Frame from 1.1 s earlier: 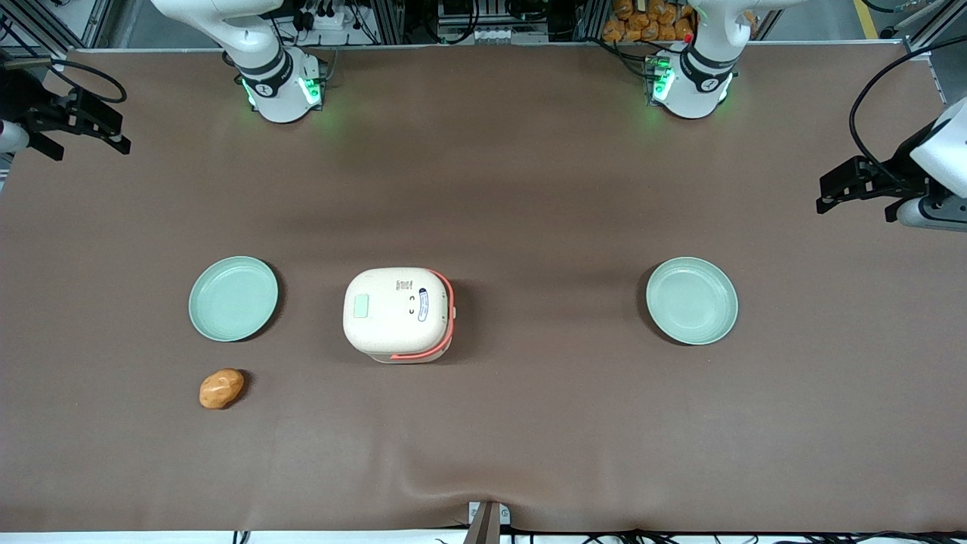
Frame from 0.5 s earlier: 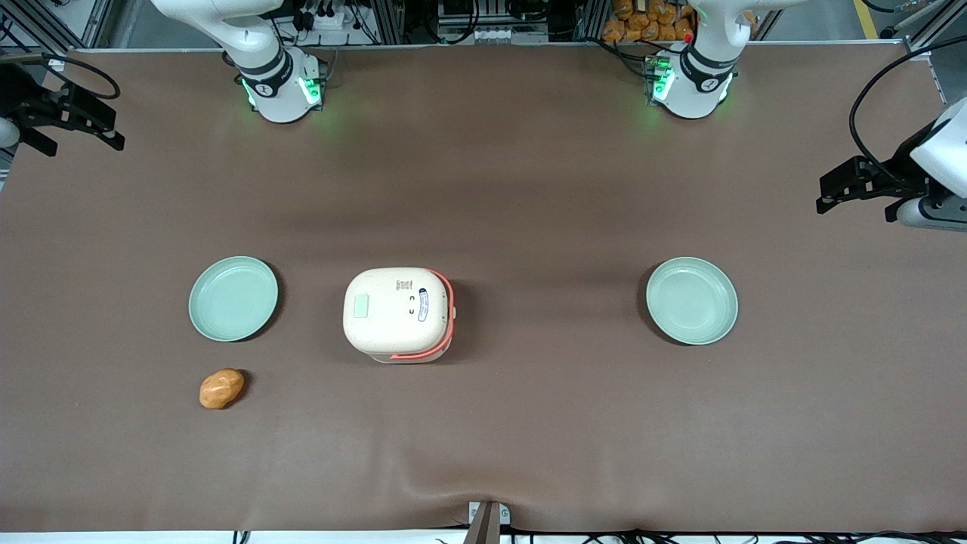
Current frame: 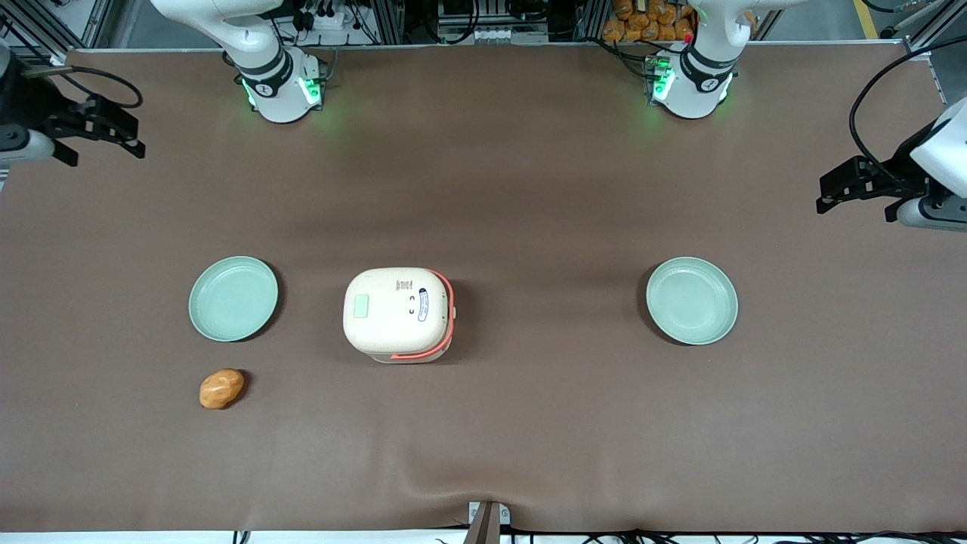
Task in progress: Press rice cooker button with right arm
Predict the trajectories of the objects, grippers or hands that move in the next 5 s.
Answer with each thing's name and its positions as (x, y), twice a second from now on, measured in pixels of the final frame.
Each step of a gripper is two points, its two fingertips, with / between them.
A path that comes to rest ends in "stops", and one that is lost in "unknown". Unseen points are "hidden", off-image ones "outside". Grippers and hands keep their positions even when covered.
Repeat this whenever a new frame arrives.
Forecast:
gripper: (81, 162)/(142, 154) (157, 173)/(175, 170) (231, 206)/(231, 206) (291, 242)/(291, 242) (327, 269)/(328, 269) (345, 295)/(346, 295) (355, 308)/(356, 308) (361, 306)/(361, 306) (363, 307)/(363, 307) (362, 307)/(363, 307) (325, 252)/(327, 252)

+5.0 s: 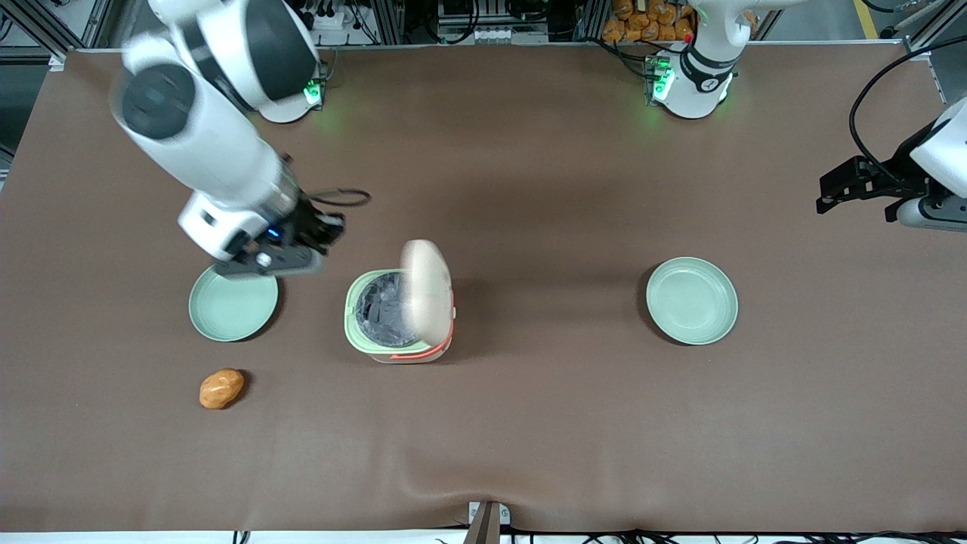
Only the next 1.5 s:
gripper: (320, 248)/(321, 247) (171, 194)/(207, 189) (39, 177)/(103, 165) (41, 177)/(104, 166)

